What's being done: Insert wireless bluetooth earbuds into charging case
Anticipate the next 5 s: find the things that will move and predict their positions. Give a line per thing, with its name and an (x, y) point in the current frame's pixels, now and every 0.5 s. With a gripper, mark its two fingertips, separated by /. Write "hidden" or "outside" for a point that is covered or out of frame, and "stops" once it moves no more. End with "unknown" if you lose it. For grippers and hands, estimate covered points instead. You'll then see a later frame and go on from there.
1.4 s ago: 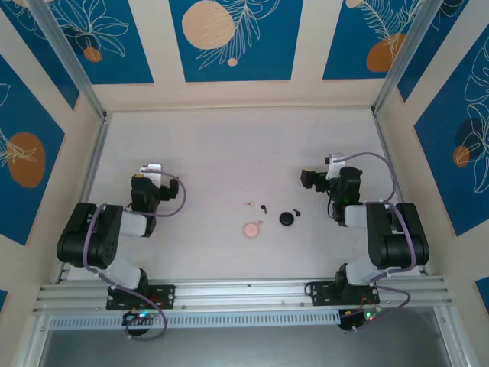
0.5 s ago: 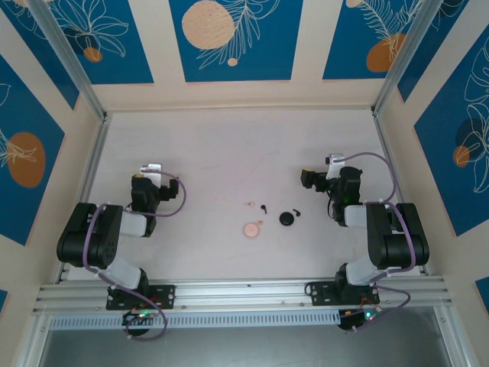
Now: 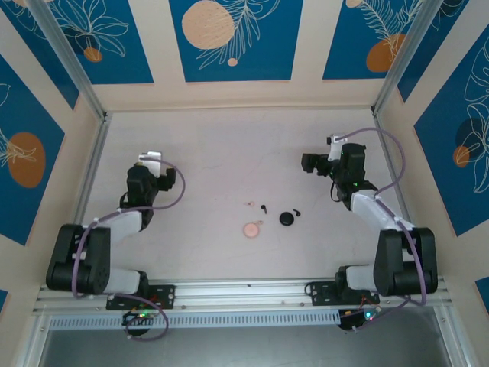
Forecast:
black round charging case: (287, 219) (287, 219) (287, 219) (287, 219) hidden hidden hidden (257, 193) (249, 195) (244, 195) (239, 195)
robot's left gripper: (150, 163)/(172, 165) (180, 163)/(199, 168) (192, 179)/(210, 184) (193, 179)/(210, 184) (193, 180)/(210, 184) (199, 182)/(214, 188) (232, 196)/(240, 208) (244, 196)/(251, 209) (244, 192)/(251, 204) (246, 194)/(250, 201) (243, 198)/(245, 202)
robot's right gripper: (311, 155)/(336, 156) (301, 191)/(320, 194) (288, 216)/(306, 216) (285, 217)/(301, 216) (284, 220)/(299, 218) (284, 214)/(296, 213) (268, 195)/(277, 197) (256, 189)/(263, 191) (248, 191)/(254, 193) (245, 192)/(252, 193) (245, 192)/(257, 190)

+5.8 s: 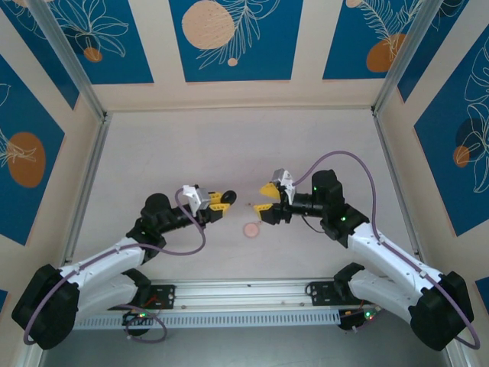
black round charging case: (228, 198) (231, 206) (231, 209) (232, 209) (233, 210) (235, 216) (232, 218) stops
robot's left gripper: (227, 199)/(228, 203) (230, 207)/(231, 212) (230, 210)/(231, 215) (229, 211)/(230, 215) (226, 206)/(229, 221) (226, 210)/(229, 224) (227, 215)/(229, 226) (228, 219)/(229, 223) (229, 218)/(229, 222) (228, 217)/(229, 220) (229, 215)/(230, 226)
robot's right gripper: (256, 203)/(263, 189) (250, 203)/(253, 188) (243, 212)/(241, 198) (235, 212)/(233, 205) (239, 207)/(238, 203) (241, 217)/(240, 212) (237, 218)/(237, 213) (237, 219)/(236, 210) (241, 219)/(239, 207) (239, 216)/(239, 213) (238, 216)/(238, 213)

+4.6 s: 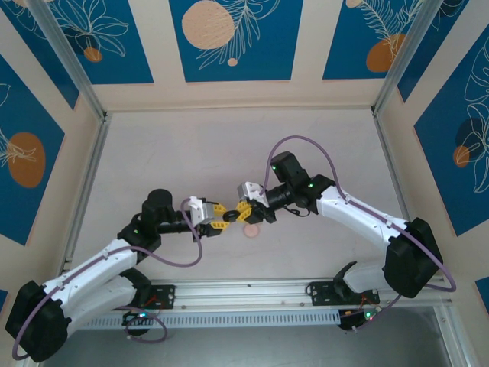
robot's right gripper: (239, 216)/(238, 213) (238, 216)/(238, 213) (239, 216)/(238, 213) (238, 217)/(238, 214) (237, 219)/(236, 209) (237, 214)/(236, 204) (240, 204)/(241, 194) (248, 192)/(250, 183) (261, 184)/(266, 179) (268, 185)/(274, 182) (279, 196)/(287, 194)

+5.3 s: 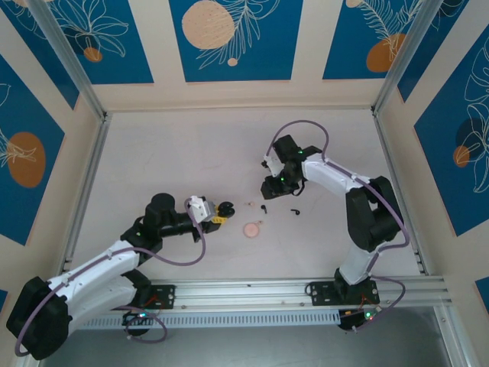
black round charging case: (225, 209) (224, 209) (224, 210) (223, 210) (223, 210) (223, 210) (225, 211) (230, 213) (236, 212) stops
black earbud: (264, 209) (264, 209) (264, 209) (264, 209) (265, 209) (266, 209) (267, 209) hidden (251, 203) (240, 212) (236, 213)
robot's left gripper: (225, 214)/(226, 218) (224, 214)/(225, 218) (223, 215)/(224, 218) (223, 215)/(224, 218) (223, 215)/(224, 218) (223, 215)/(224, 218) (224, 215)/(225, 219) (229, 217)/(230, 220) (236, 217)/(237, 220) stops
robot's right gripper: (270, 195)/(278, 193) (263, 201)/(271, 198) (262, 203)/(270, 200) (263, 206)/(271, 203) (265, 207)/(272, 204) (268, 206)/(272, 204) (269, 202)/(272, 201) (268, 191)/(271, 189) (257, 195)/(259, 191) (243, 208)/(244, 204) (239, 207)/(240, 203)

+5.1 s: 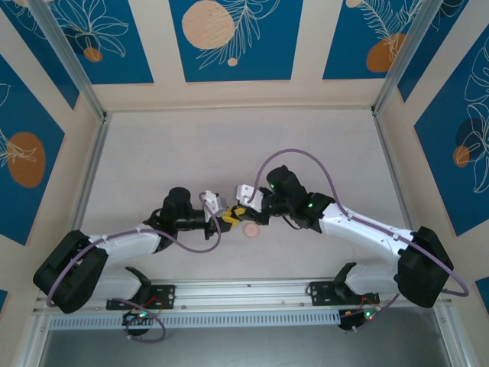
robot's right gripper: (239, 207)/(240, 203) (237, 208)/(238, 203) (237, 208)/(238, 203) (238, 209)/(238, 203) (238, 210)/(239, 203) (238, 210)/(239, 201) (239, 210)/(241, 198) (247, 201)/(251, 190) (250, 203)/(254, 197) (240, 208)/(245, 204) (239, 207)/(244, 203)

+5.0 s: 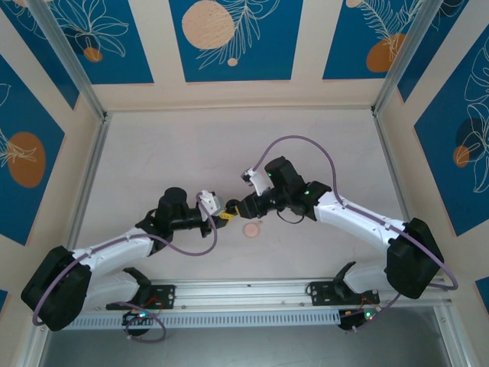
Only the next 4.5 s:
black earbud: (235, 209) (235, 209) (238, 207) (247, 205) (264, 211) (275, 216) (276, 221) stops
robot's right gripper: (239, 207)/(244, 203) (240, 205)/(243, 203) (241, 203)/(244, 201) (253, 203)/(256, 201) (275, 212)/(277, 211) (282, 218)/(285, 217) (282, 220)/(285, 220) (282, 222)/(288, 221) (277, 213)/(287, 212) (275, 217)/(285, 217)

